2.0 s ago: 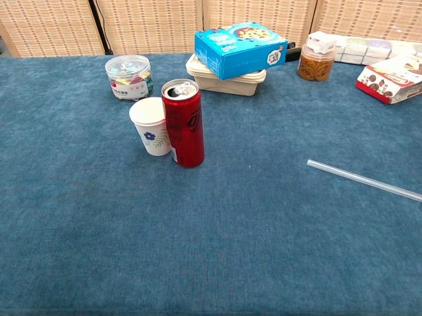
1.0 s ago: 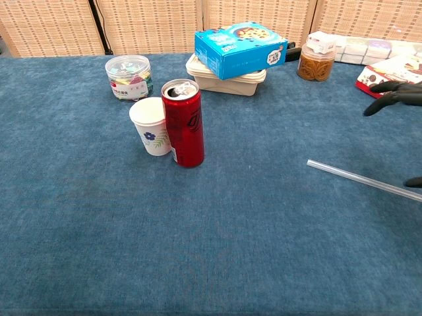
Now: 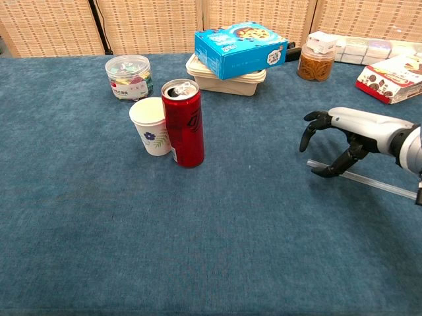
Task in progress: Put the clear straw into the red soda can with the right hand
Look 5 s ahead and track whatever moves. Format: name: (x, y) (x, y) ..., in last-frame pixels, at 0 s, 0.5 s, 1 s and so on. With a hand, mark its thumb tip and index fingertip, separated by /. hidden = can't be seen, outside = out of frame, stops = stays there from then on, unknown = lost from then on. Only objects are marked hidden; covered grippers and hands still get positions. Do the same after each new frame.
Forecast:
clear straw: (367, 181) (367, 181) (367, 181) (365, 180) (359, 163) (350, 130) (327, 46) (275, 5) (190, 13) (166, 21) (161, 27)
right robot hand: (313, 171)/(301, 151) (319, 169)/(310, 155) (322, 172)/(313, 159) (321, 174)/(315, 164) (322, 167)/(318, 162) (317, 133)/(313, 128) outside outside outside outside outside

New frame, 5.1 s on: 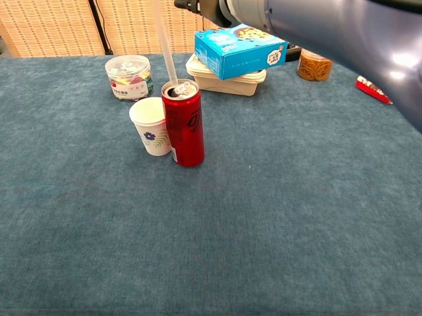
clear straw: (160, 28) (153, 32) (138, 35) (136, 41) (133, 39) (140, 32) (152, 29) (158, 35) (158, 39) (157, 43) (160, 53)

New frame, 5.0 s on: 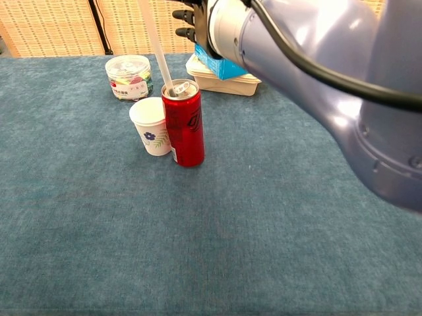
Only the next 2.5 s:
clear straw: (160, 53) (164, 64) (169, 77) (173, 94) (175, 113) (175, 113)
right robot hand: outside (142, 12)/(145, 3) (154, 36)/(154, 27) (160, 45)/(154, 34) (173, 46)/(158, 28) (185, 39)/(166, 15)

